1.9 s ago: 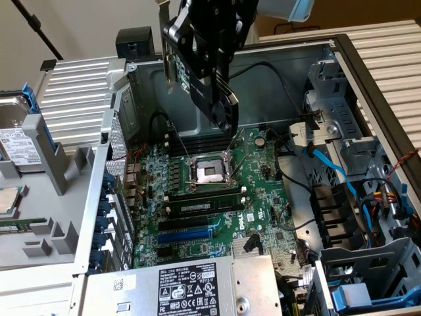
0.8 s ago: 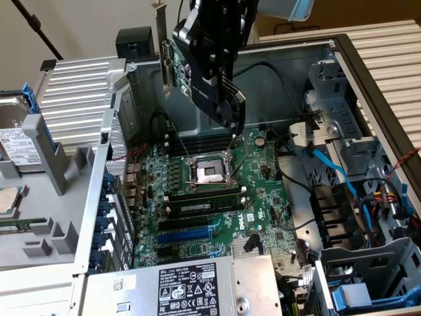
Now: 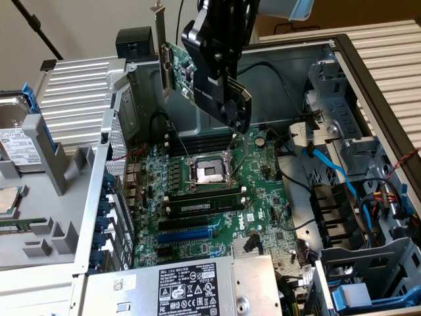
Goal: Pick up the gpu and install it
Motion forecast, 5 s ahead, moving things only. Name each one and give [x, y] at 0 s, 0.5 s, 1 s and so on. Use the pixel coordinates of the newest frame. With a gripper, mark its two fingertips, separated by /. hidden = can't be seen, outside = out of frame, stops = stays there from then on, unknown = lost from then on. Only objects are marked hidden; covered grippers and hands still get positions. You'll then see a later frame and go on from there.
Quadro graphics card: [205, 88] [206, 89] [208, 89] [209, 90] [209, 91] [209, 93] [209, 94] [209, 97] [210, 99] [212, 101] [213, 104]
black two-finger gripper: [215, 84]/[222, 80] [219, 84]/[224, 80] [222, 85]/[227, 80] [225, 85]/[229, 80] [227, 85]/[230, 81] [229, 85]/[231, 81] [231, 86]/[233, 81] [234, 86]/[235, 82] [237, 87]/[237, 82] [240, 87]/[240, 83] [242, 89]/[241, 84]

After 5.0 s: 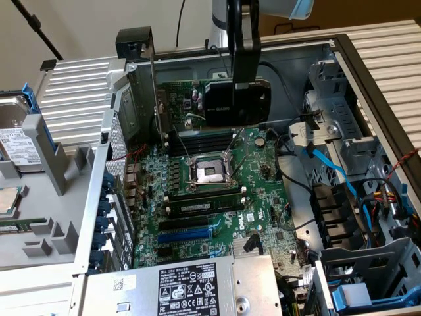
Quadro graphics card: [213, 104] [213, 106] [213, 108] [213, 111] [213, 113] [209, 116] [202, 122] [200, 127] [198, 131] [198, 135] [196, 137]
black two-finger gripper: [242, 89]/[241, 84] [242, 91]/[241, 87] [242, 94]/[241, 89] [242, 97]/[241, 93] [241, 100]/[241, 96] [237, 104]/[236, 99] [230, 109]/[229, 105] [227, 115]/[227, 110] [226, 119]/[226, 115] [227, 122]/[226, 118] [226, 123]/[224, 119]

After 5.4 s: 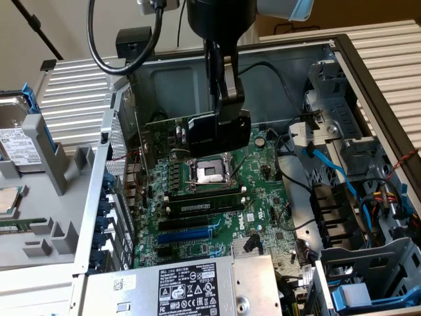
Quadro graphics card: [195, 138] [193, 143] [192, 148] [191, 153] [190, 158] [189, 165] [188, 172] [187, 179] [186, 185] [186, 191] [185, 197]
black two-finger gripper: [224, 124]/[223, 119] [223, 130]/[222, 125] [222, 136]/[220, 131] [220, 142]/[219, 137] [219, 148]/[217, 142] [218, 156]/[217, 150] [218, 164]/[216, 159] [217, 171]/[216, 166] [216, 178]/[215, 172] [215, 184]/[214, 179] [214, 191]/[212, 186]

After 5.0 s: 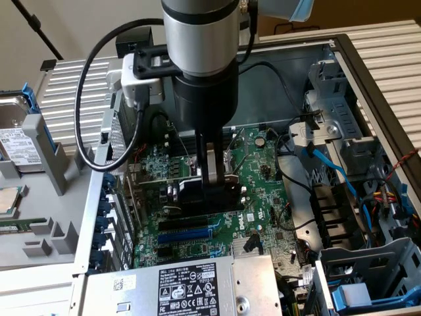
Quadro graphics card: [185, 197] [183, 199] [181, 201] [180, 203] [179, 204] [178, 205] [177, 205] [177, 206] [176, 207] stops
black two-finger gripper: [214, 191]/[212, 186] [212, 194]/[211, 188] [210, 196]/[209, 191] [207, 199]/[207, 194] [206, 201]/[205, 195] [205, 201]/[204, 196] [204, 202]/[203, 197] [203, 203]/[202, 198] [201, 203]/[201, 198] [200, 205]/[199, 200] [199, 207]/[198, 201]

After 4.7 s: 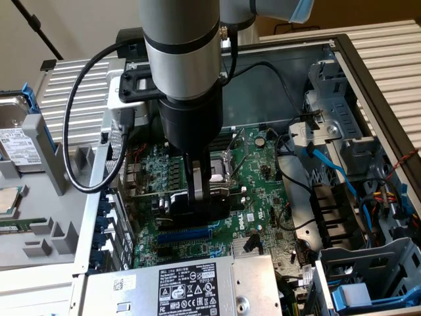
black two-finger gripper: [199, 206]/[199, 201] [198, 207]/[198, 202] [198, 208]/[197, 203] [197, 209]/[196, 204] [196, 210]/[196, 205] [196, 211]/[195, 205] [195, 211]/[194, 206] stops

